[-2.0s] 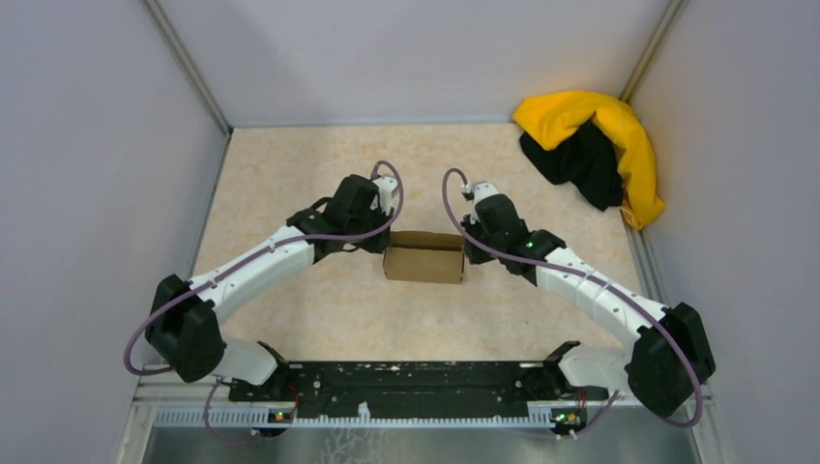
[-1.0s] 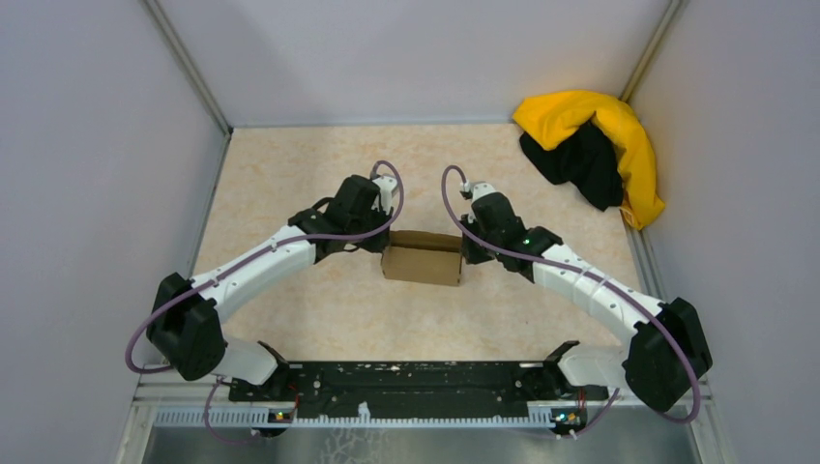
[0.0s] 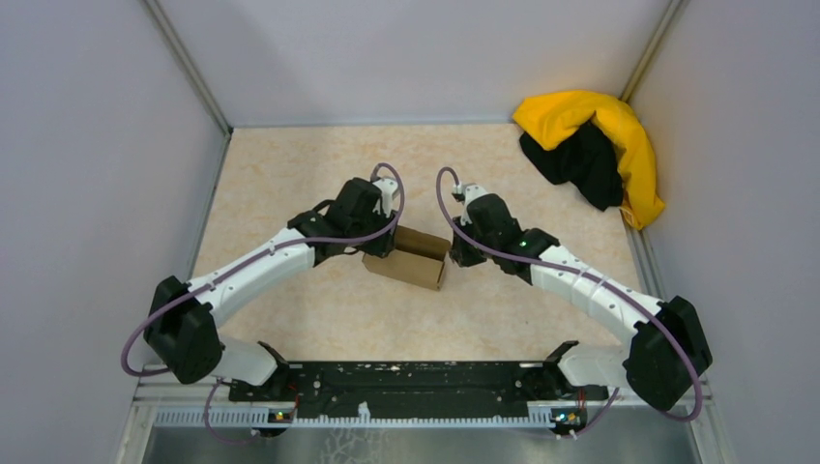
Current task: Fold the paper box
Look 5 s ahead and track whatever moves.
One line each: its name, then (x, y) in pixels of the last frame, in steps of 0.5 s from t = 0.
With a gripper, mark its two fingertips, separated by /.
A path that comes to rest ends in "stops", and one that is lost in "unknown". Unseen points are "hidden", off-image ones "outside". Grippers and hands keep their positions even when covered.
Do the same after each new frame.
robot's left gripper: (381, 240)/(394, 246) (380, 240)/(388, 244) (373, 244)/(379, 245) (376, 276)/(377, 276) (397, 274)/(397, 274) (400, 273)/(400, 273) (406, 275)/(406, 275) (418, 286)/(418, 286) (442, 289)/(442, 289) (456, 283)/(456, 283) (434, 273)/(444, 277)
robot's right gripper: (451, 253)/(452, 253) (445, 255)/(457, 251) (449, 222)/(468, 216) (439, 213)/(449, 210) (412, 246)/(419, 241) (417, 256)/(424, 252) (422, 252)/(432, 247) (444, 232)/(458, 228) (472, 228)/(488, 225) (482, 239)/(495, 236) (479, 239)/(488, 236)

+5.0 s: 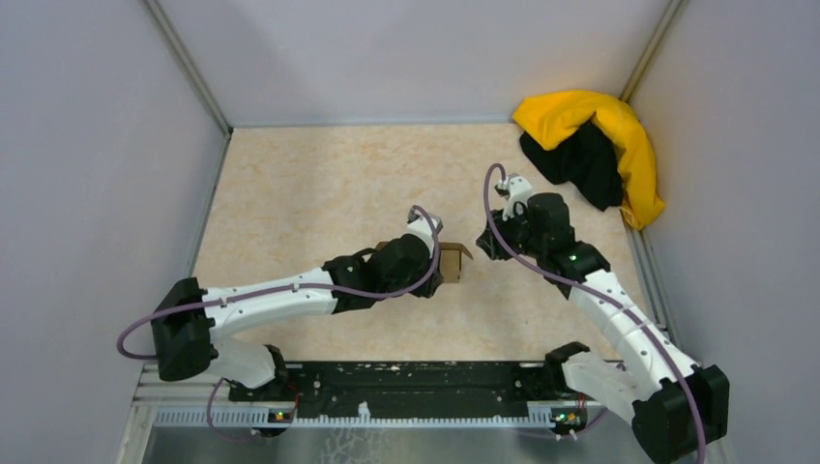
robot's left gripper: (432, 274)/(442, 278) (410, 272)/(436, 288) (386, 189)/(410, 220) (406, 213)/(416, 244) (412, 236)/(421, 264) (411, 248)/(420, 276) (406, 253)/(416, 280) stops
robot's right gripper: (478, 240)/(486, 236) (467, 251)/(477, 246) (467, 252)/(477, 246) (466, 252)/(475, 246) stops

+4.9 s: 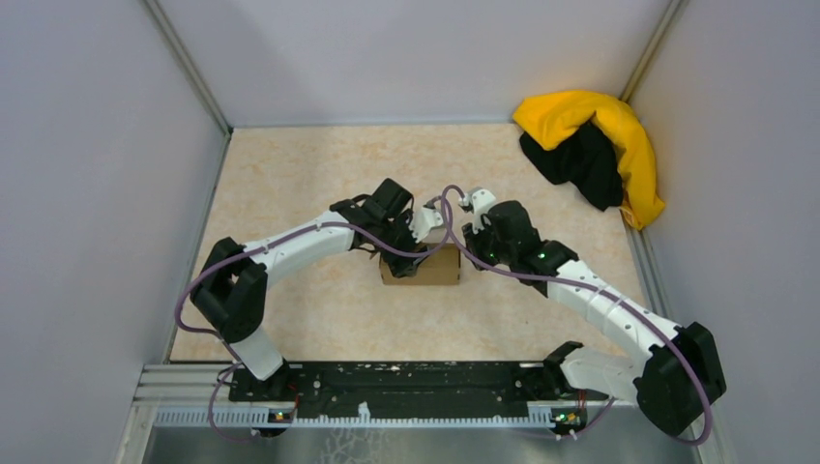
robot's left gripper: (404, 252)/(415, 274) (404, 254)/(415, 277) (404, 255)/(415, 277) (403, 255)/(415, 277) (403, 256)/(416, 277) (405, 256)/(417, 277) (405, 255)/(418, 276) (405, 255)/(418, 275) (406, 254)/(419, 275) (409, 234)/(426, 257) (402, 224)/(422, 246)
robot's right gripper: (466, 252)/(470, 250) (465, 248)/(467, 247) (465, 247)/(466, 246) (463, 244)/(464, 244) (460, 243)/(461, 243) (458, 243)/(458, 242) (455, 241)/(456, 241) (456, 241)/(456, 241) (460, 248)/(460, 248) stops

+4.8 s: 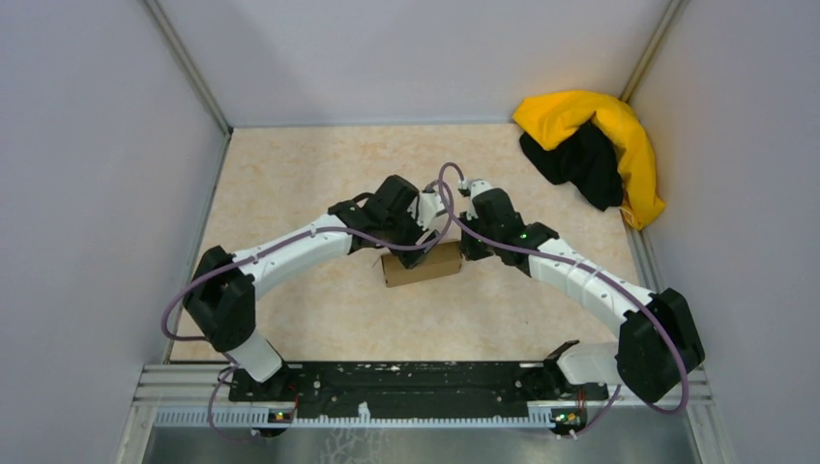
robot's left gripper: (407, 237)/(424, 259) (381, 209)/(399, 222) (356, 253)/(376, 261) (360, 262)/(372, 267) (367, 259)/(382, 265) (369, 253)/(382, 258) (370, 256)/(380, 261) (373, 257)/(380, 260) (376, 257)/(378, 258) (381, 251)/(383, 252) (384, 249)/(384, 250)

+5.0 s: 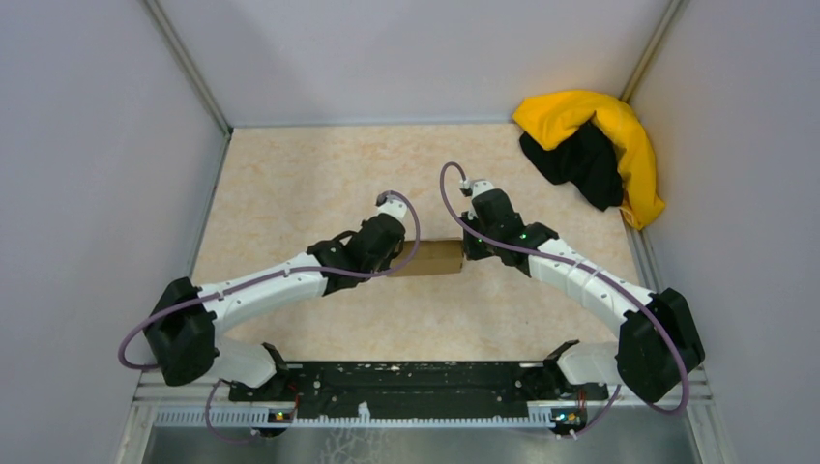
robot's left gripper: (383, 249)/(384, 249) (384, 244)/(384, 244) (389, 240)/(389, 240) (390, 243)/(390, 243) (390, 243)/(390, 243) (391, 244)/(391, 244) (392, 244)/(392, 244) (393, 245)/(393, 245) (393, 245)/(393, 245) (395, 245)/(395, 245) (401, 243)/(401, 243)
robot's right gripper: (463, 247)/(464, 247) (464, 247)/(464, 247) (465, 248)/(468, 248) (462, 248)/(475, 245) (466, 247)/(469, 246) (445, 251)/(447, 250) (438, 248)/(439, 248) (436, 251)/(438, 250) stops

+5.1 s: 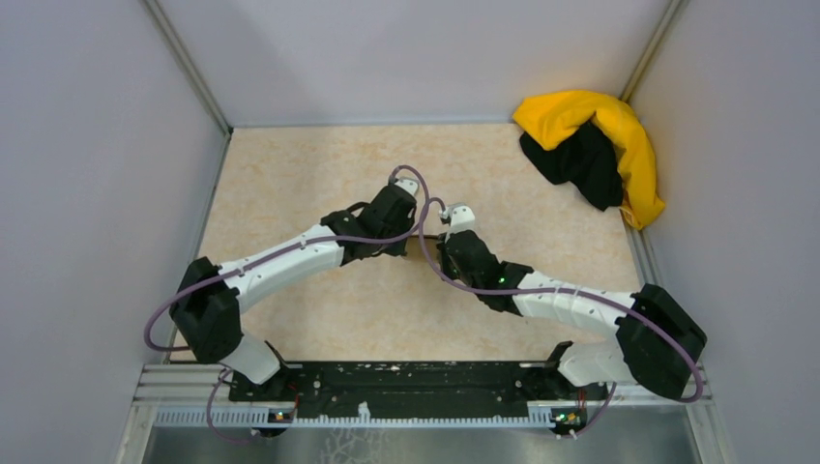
robot's right gripper: (438, 256)/(440, 255) (438, 254)/(439, 254) (438, 255)/(439, 254) (437, 255)/(439, 254) (438, 258)/(440, 258) (454, 237)/(465, 234) (482, 254)/(494, 248) (492, 247)/(501, 244) stops

